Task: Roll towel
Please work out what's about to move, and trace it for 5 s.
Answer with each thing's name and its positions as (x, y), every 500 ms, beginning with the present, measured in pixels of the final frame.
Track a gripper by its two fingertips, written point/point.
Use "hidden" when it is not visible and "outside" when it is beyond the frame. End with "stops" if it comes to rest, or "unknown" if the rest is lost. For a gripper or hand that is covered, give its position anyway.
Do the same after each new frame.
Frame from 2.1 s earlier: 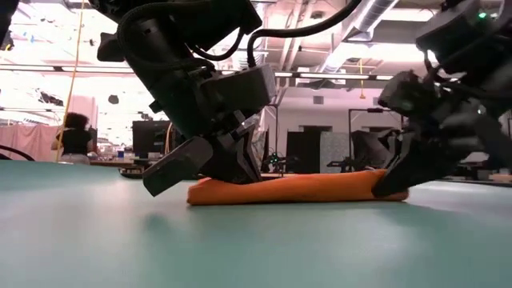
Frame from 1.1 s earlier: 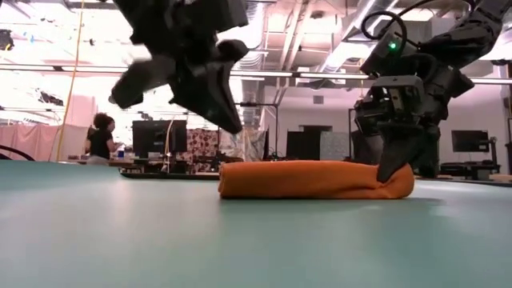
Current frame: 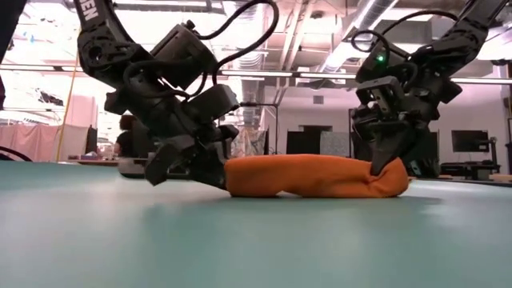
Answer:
orange towel: (316, 176) (308, 173) (305, 174) (303, 174) (302, 174) (304, 177) (302, 178) (299, 178) (296, 180) (291, 183) (287, 185)
robot's left gripper: (231, 211)/(231, 211) (220, 216)/(220, 216) (199, 157)/(199, 157) (251, 93)/(251, 93) (273, 130)/(273, 130) (265, 164)/(265, 164) (254, 177)/(254, 177) (245, 185)/(245, 185) (244, 185)/(244, 185) (244, 185)/(244, 185) (242, 148)/(242, 148)
robot's right gripper: (368, 176)/(370, 179) (368, 178)/(370, 181) (368, 180)/(370, 183) (363, 172)/(365, 175) (360, 171)/(361, 174) (361, 172)/(363, 175) (357, 170)/(360, 178) (336, 154)/(341, 167) (330, 117)/(328, 126) (331, 176)/(329, 177) (329, 202)/(328, 202)

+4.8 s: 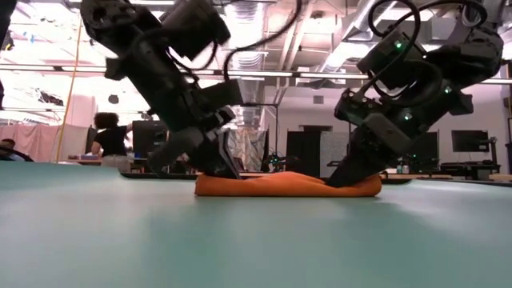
robot's left gripper: (242, 182)/(242, 182) (246, 125)/(246, 125) (243, 174)/(243, 174) (231, 185)/(231, 185) (233, 184)/(233, 184) (233, 184)/(233, 184) (233, 177)/(233, 177) (255, 140)/(255, 140) (255, 177)/(255, 177) (246, 190)/(246, 190) (247, 187)/(247, 187)
robot's right gripper: (328, 198)/(327, 198) (327, 200)/(326, 199) (321, 193)/(321, 193) (316, 110)/(313, 115) (322, 103)/(318, 107) (300, 162)/(297, 165) (312, 192)/(312, 195) (313, 195)/(313, 197) (312, 197)/(312, 198) (311, 169)/(311, 172) (282, 172)/(283, 172)

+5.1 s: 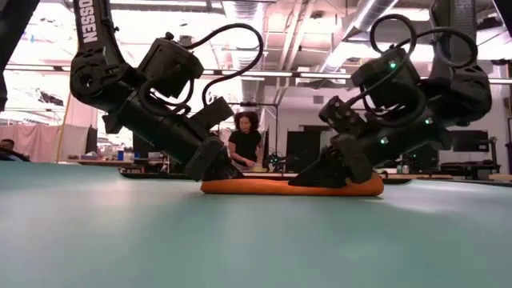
robot's left gripper: (247, 187)/(247, 187) (247, 185)/(247, 185) (247, 185)/(247, 185) (247, 181)/(247, 181) (258, 130)/(258, 130) outside outside (145, 34)/(145, 34) (131, 68)/(131, 68) (132, 71)/(132, 71) (110, 27)/(110, 27)
robot's right gripper: (287, 187)/(288, 186) (300, 190)/(300, 189) (312, 166)/(311, 165) (337, 193)/(337, 192) (328, 158)/(328, 160) (365, 28)/(361, 38) outside (427, 16)/(418, 26) (409, 69)/(402, 76) (401, 77)/(397, 83) (401, 77)/(397, 84)

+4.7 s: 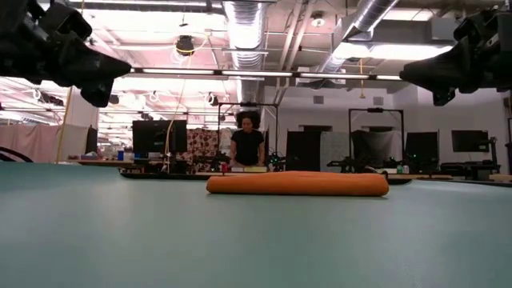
robot's left gripper: (128, 65)/(128, 65) (104, 23)/(104, 23) (79, 13)/(79, 13) (80, 51)/(80, 51) stops

